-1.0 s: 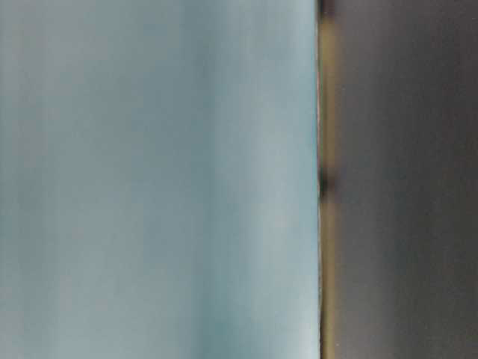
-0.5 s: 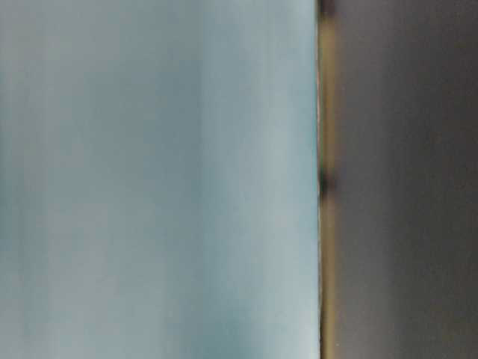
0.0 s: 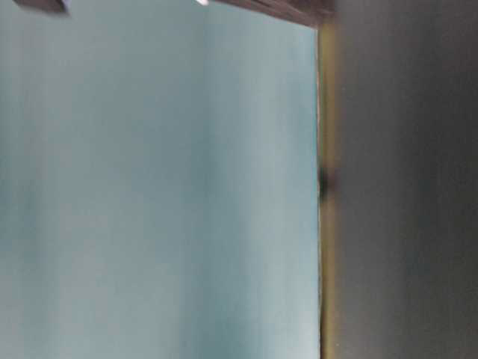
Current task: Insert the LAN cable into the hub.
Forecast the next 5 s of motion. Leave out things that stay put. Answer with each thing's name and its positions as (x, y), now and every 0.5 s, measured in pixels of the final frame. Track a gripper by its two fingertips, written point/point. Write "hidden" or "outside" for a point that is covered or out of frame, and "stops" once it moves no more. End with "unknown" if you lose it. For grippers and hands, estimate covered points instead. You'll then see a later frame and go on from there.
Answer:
grey Anker hub: hidden hidden hidden hidden hidden hidden hidden (398, 307) (396, 306) (392, 301) (391, 290)
blue LAN cable: hidden hidden hidden hidden hidden hidden hidden hidden hidden (445, 117) (437, 123)
left gripper: outside (360, 323)/(386, 352) (406, 326)/(436, 353) (459, 328)/(477, 352) (477, 316)/(477, 342) (464, 317)/(467, 339) (428, 324)/(440, 342) (392, 331)/(412, 346) (383, 331)/(405, 345) (379, 325)/(401, 339) (376, 314)/(400, 328)
right gripper: (323, 24)/(341, 7) (332, 52)/(359, 27) (317, 74)/(343, 47) (317, 72)/(342, 46) (326, 63)/(350, 36) (353, 66)/(374, 38) (410, 93)/(422, 69) (467, 120)/(469, 99) (465, 129)/(474, 119) (443, 143)/(458, 142) (427, 159)/(440, 161)

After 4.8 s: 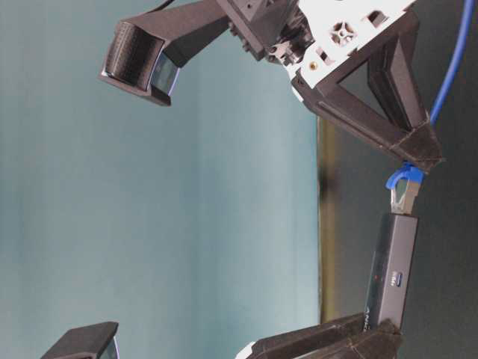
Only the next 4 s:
grey Anker hub: (388, 293) (397, 284) (407, 274) (418, 269) (423, 271) (439, 278) (462, 283) (468, 281) (474, 279)
blue LAN cable: (433, 120) (443, 130) (453, 141) (459, 152) (460, 151) (464, 164) (471, 187) hidden hidden
left gripper: (373, 317)/(397, 331) (382, 307)/(406, 321) (389, 295)/(414, 309) (399, 287)/(426, 302) (406, 290)/(433, 304) (424, 297)/(450, 310) (447, 304)/(473, 315) outside outside
right gripper: (421, 160)/(435, 162) (437, 157)/(451, 159) (452, 153)/(467, 155) (464, 152)/(476, 153) (464, 154)/(476, 157) (458, 148)/(476, 145) (447, 119)/(469, 107) (424, 68)/(448, 56) (401, 18)/(428, 6)

